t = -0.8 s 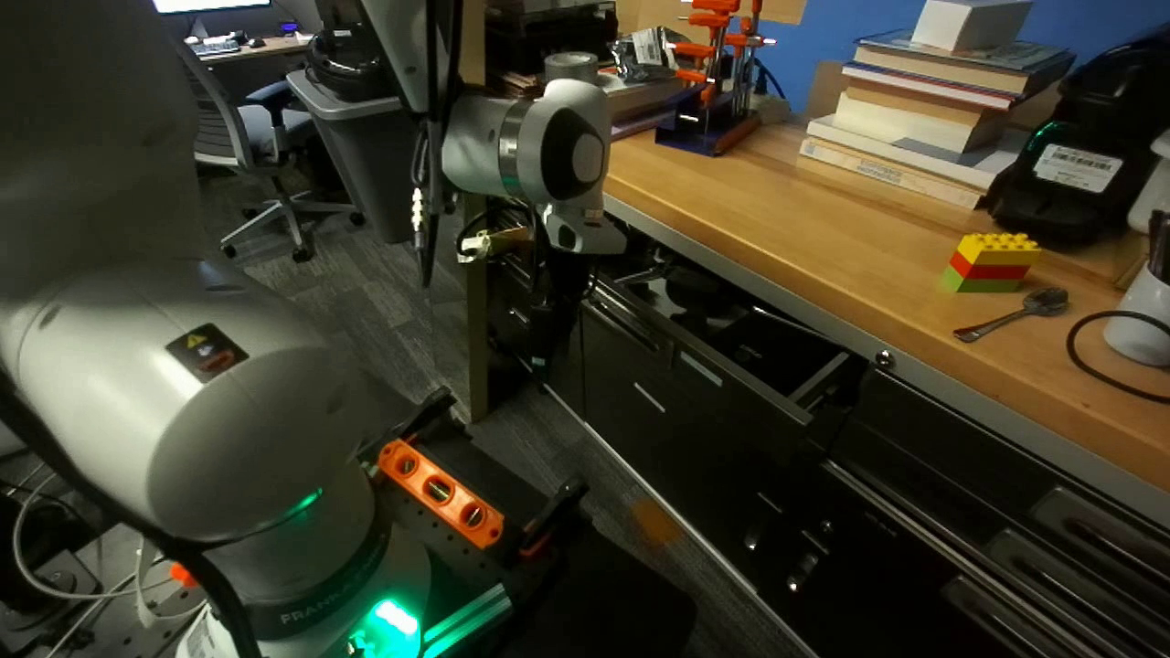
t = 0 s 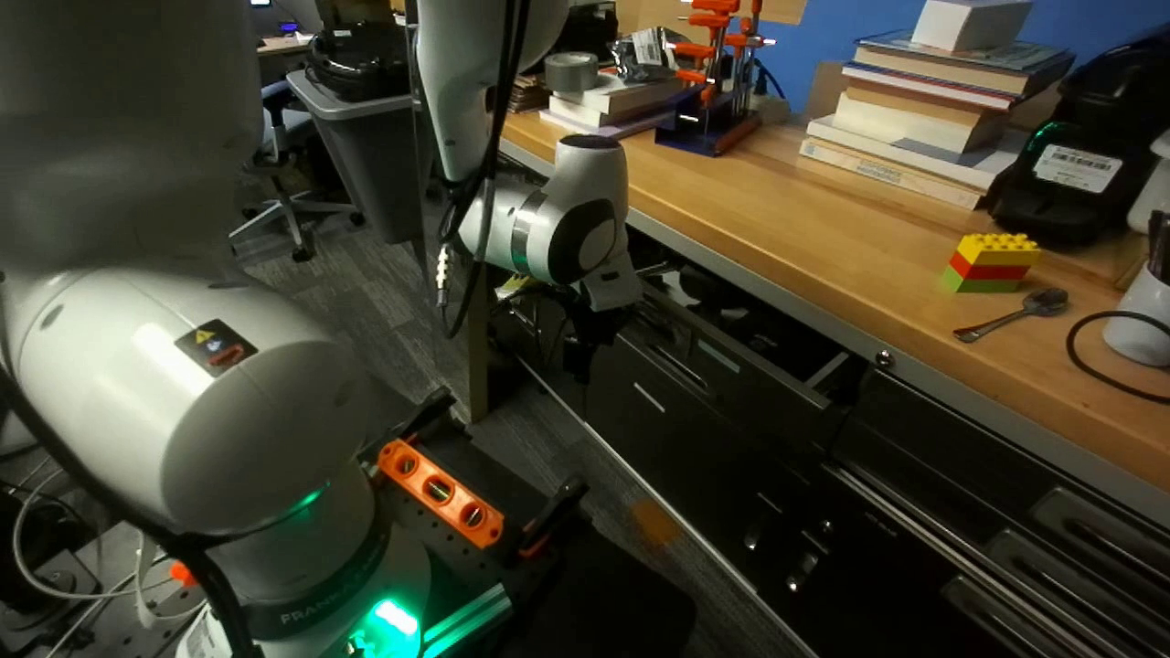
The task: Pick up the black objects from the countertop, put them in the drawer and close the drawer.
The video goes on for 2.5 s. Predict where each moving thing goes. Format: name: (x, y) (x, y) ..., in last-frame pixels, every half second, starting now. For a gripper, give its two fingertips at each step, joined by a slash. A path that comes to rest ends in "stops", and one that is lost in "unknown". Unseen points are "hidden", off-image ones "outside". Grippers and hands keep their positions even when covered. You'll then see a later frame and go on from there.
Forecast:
black drawer with metal handle: (733, 347) (745, 335) stops
gripper: (583, 380)/(604, 344) (604, 354)/(623, 315) (608, 337)/(622, 300) (625, 369)/(633, 334) (622, 387)/(613, 354) (620, 324)/(586, 302)

